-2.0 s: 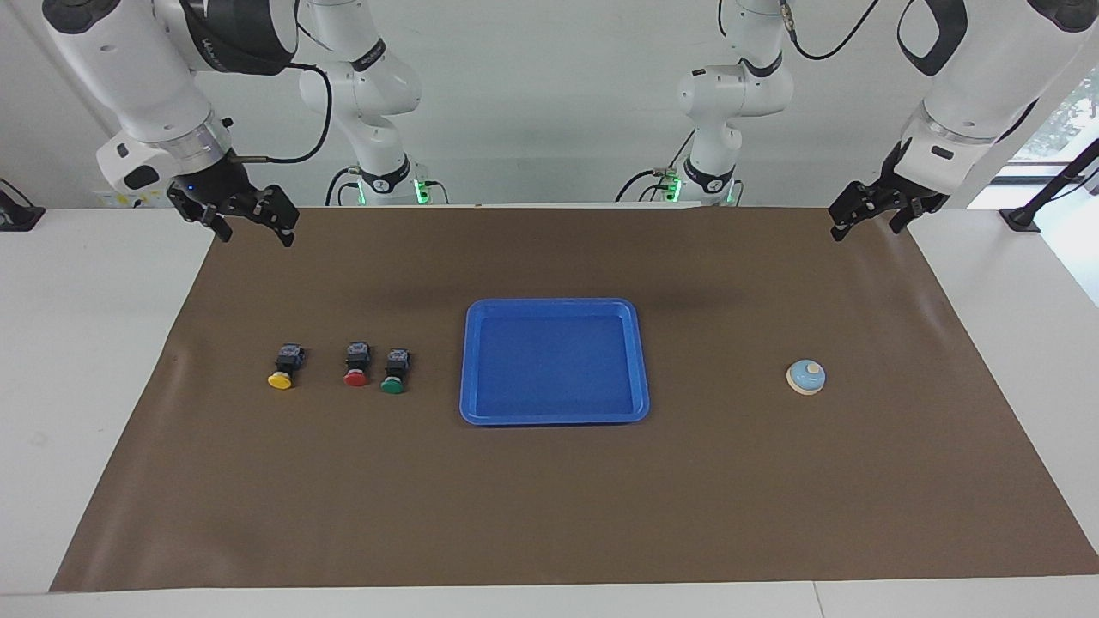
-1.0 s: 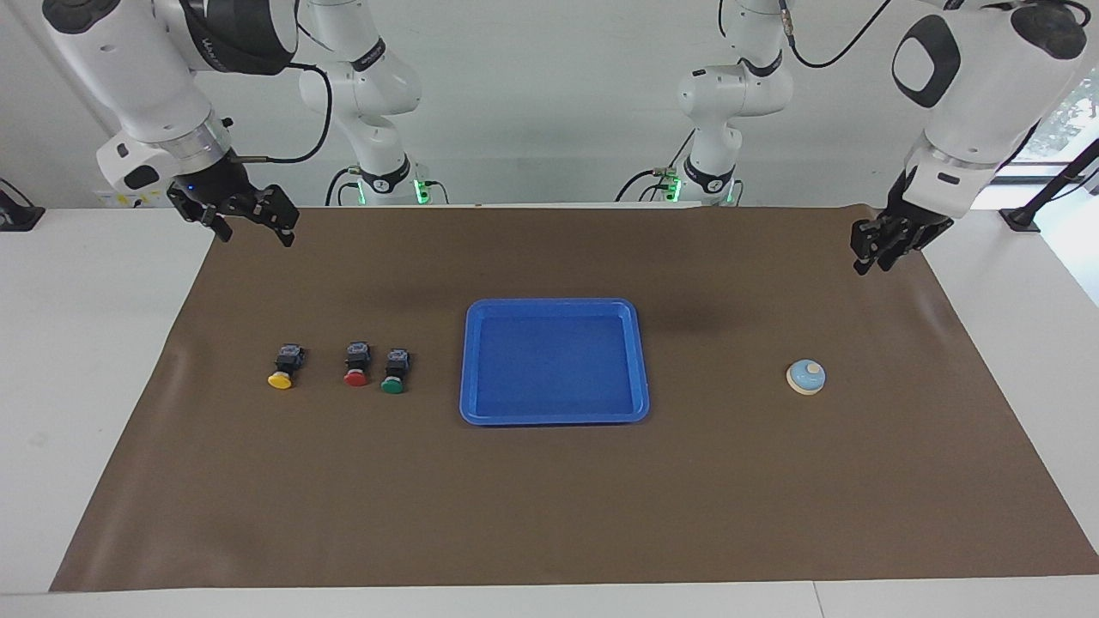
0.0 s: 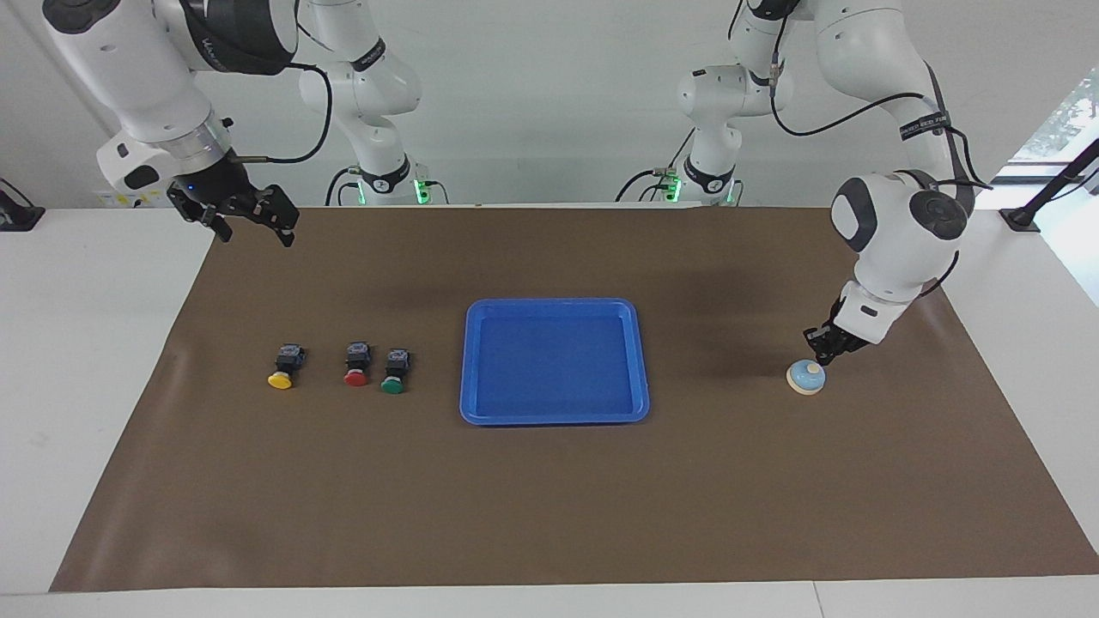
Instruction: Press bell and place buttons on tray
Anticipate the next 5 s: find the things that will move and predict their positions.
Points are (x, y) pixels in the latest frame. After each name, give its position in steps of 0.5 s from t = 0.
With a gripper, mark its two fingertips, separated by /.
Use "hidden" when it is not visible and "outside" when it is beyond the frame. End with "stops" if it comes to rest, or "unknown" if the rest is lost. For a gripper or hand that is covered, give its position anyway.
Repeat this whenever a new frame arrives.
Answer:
robot's left gripper: (822, 364)/(822, 364) (810, 370)/(810, 370) (830, 353)/(835, 353) (832, 263)/(884, 257) (835, 245)/(888, 240) stops
robot's right gripper: (229, 236)/(287, 241) (229, 236)/(287, 241) (229, 236)/(287, 241) (229, 236)/(287, 241) (229, 236)/(287, 241) (229, 236)/(287, 241) (229, 236)/(287, 241) (230, 236)/(287, 241) (217, 256)/(275, 260) (213, 336)/(266, 338) (250, 344)/(300, 343)

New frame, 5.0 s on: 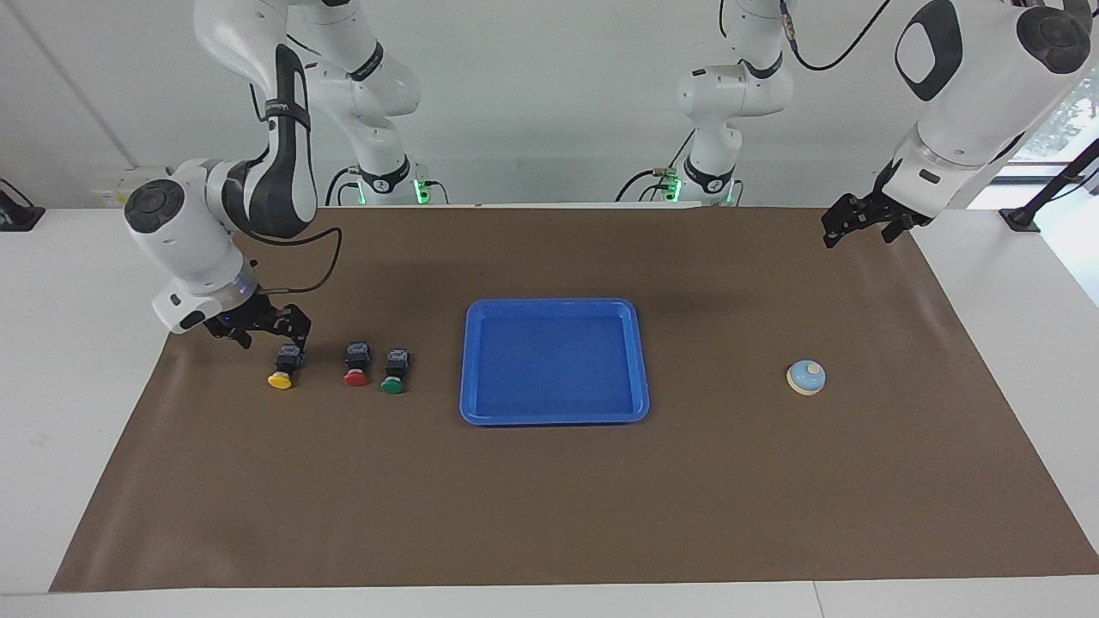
yellow push button: (285, 366) (285, 366) (285, 366) (285, 366) (285, 366) (284, 367) (374, 347) (459, 339) (493, 352) (500, 360) (501, 360)
robot's right gripper: (250, 344)/(300, 344) (250, 345)/(300, 344) (256, 348)/(305, 347) (258, 351)/(306, 350) (258, 360)/(303, 359) (276, 363)/(296, 363) (349, 338)/(371, 340) (469, 322)/(491, 324) (485, 350)/(505, 353) (489, 349)/(515, 353) (433, 346)/(481, 351)

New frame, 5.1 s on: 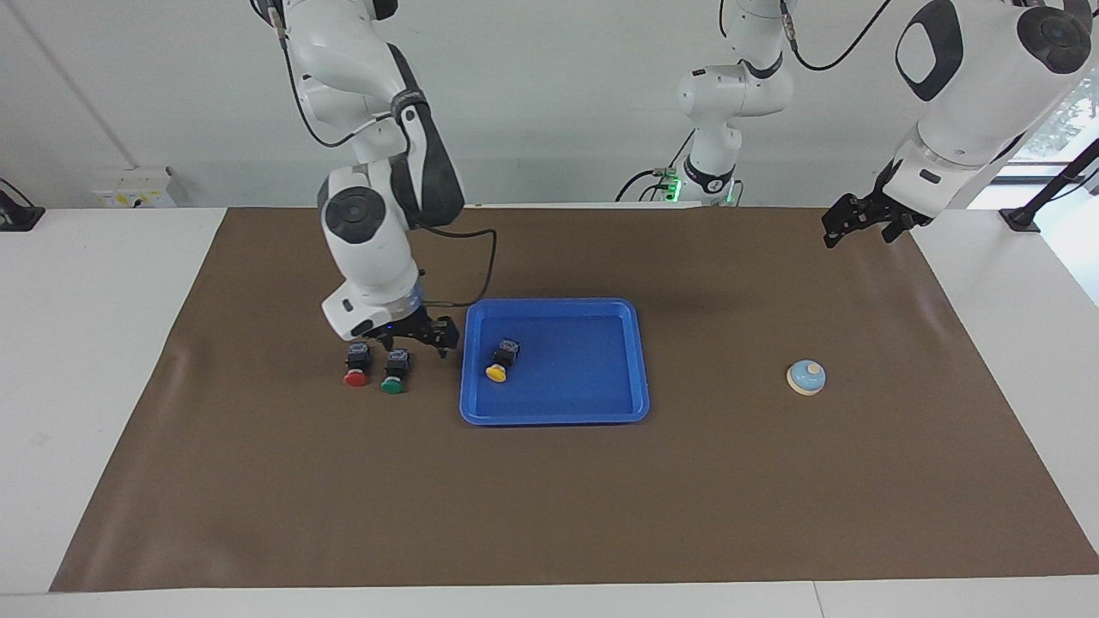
red push button: (357, 364) (357, 364) (357, 364) (357, 364) (357, 364) (371, 364) (468, 344) (536, 349) (552, 361) stops
robot's right gripper: (394, 347)/(443, 353) (303, 349)/(350, 354) (314, 354)/(362, 355) (322, 357)/(369, 357) (337, 359)/(373, 359) (350, 363)/(370, 362) (460, 335)/(482, 335) (548, 352)/(568, 353) (531, 347)/(571, 352) (413, 347)/(464, 355) (368, 358)/(415, 364)

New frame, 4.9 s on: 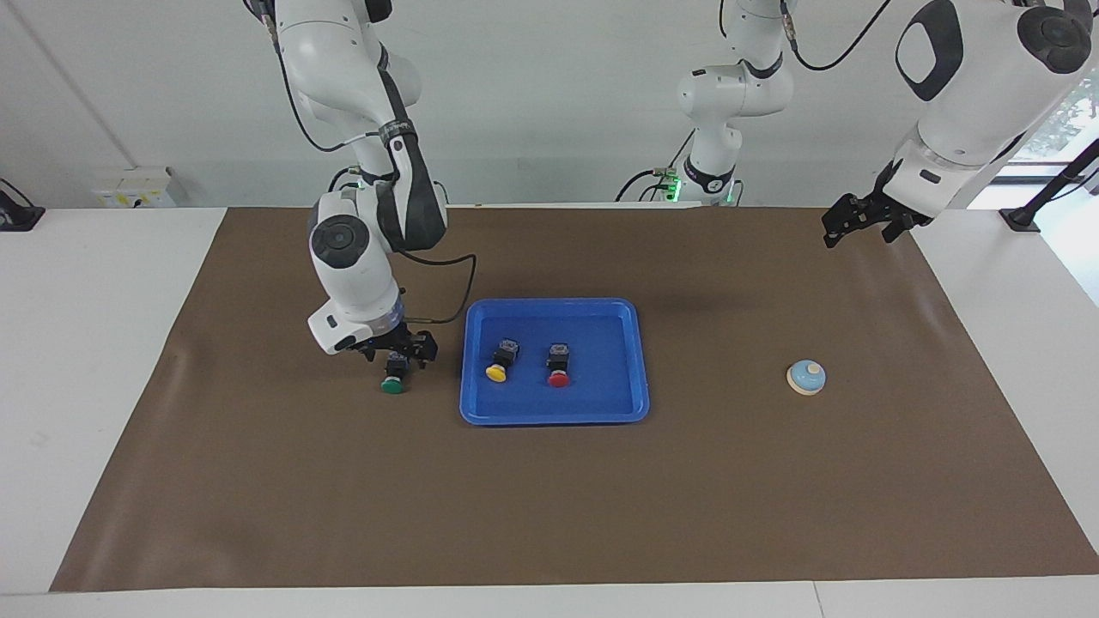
green push button: (395, 371) (395, 371) (394, 372) (454, 352) (572, 340) (596, 347) stops
robot's right gripper: (374, 358)/(421, 364) (367, 358)/(411, 363) (385, 365)/(407, 367) (447, 342)/(469, 343) (571, 332)/(591, 332) (579, 332)/(606, 332) (530, 321)/(581, 324) (373, 272)/(433, 268) (283, 246)/(341, 241) (251, 242)/(311, 240) (248, 245)/(308, 244)

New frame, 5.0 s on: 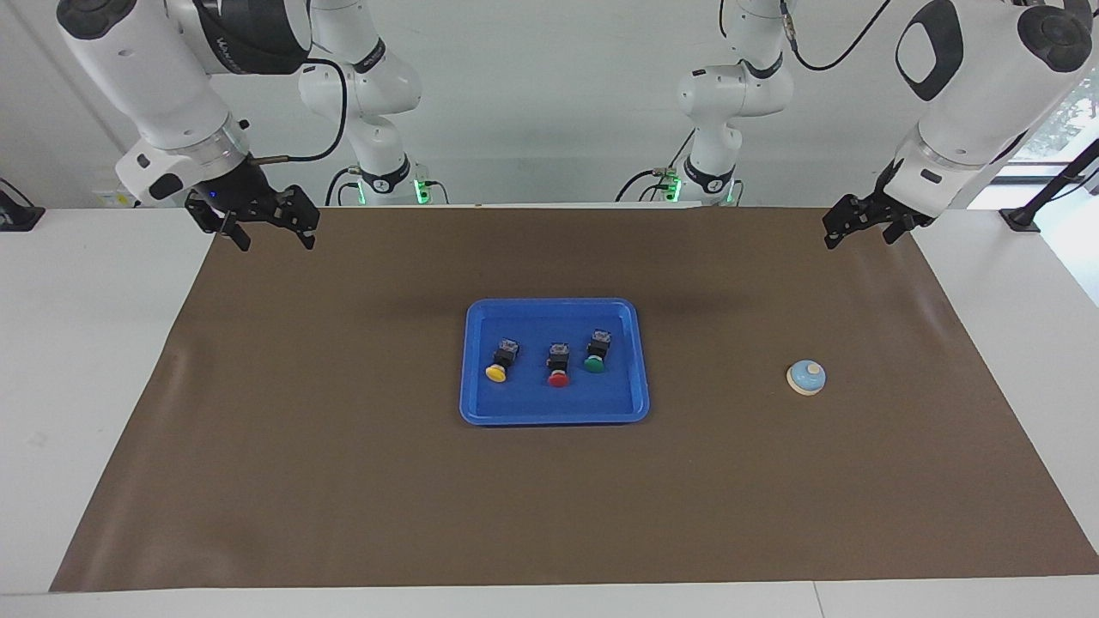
robot's left gripper: (833, 243)/(887, 239) (835, 288)/(862, 284) (833, 337)/(833, 337) (828, 351)/(829, 351) (821, 365)/(821, 364) (812, 373)/(813, 373) (825, 344)/(842, 342) (829, 263)/(880, 256) (833, 247)/(885, 241) (840, 247)/(893, 241) (848, 240)/(902, 234)

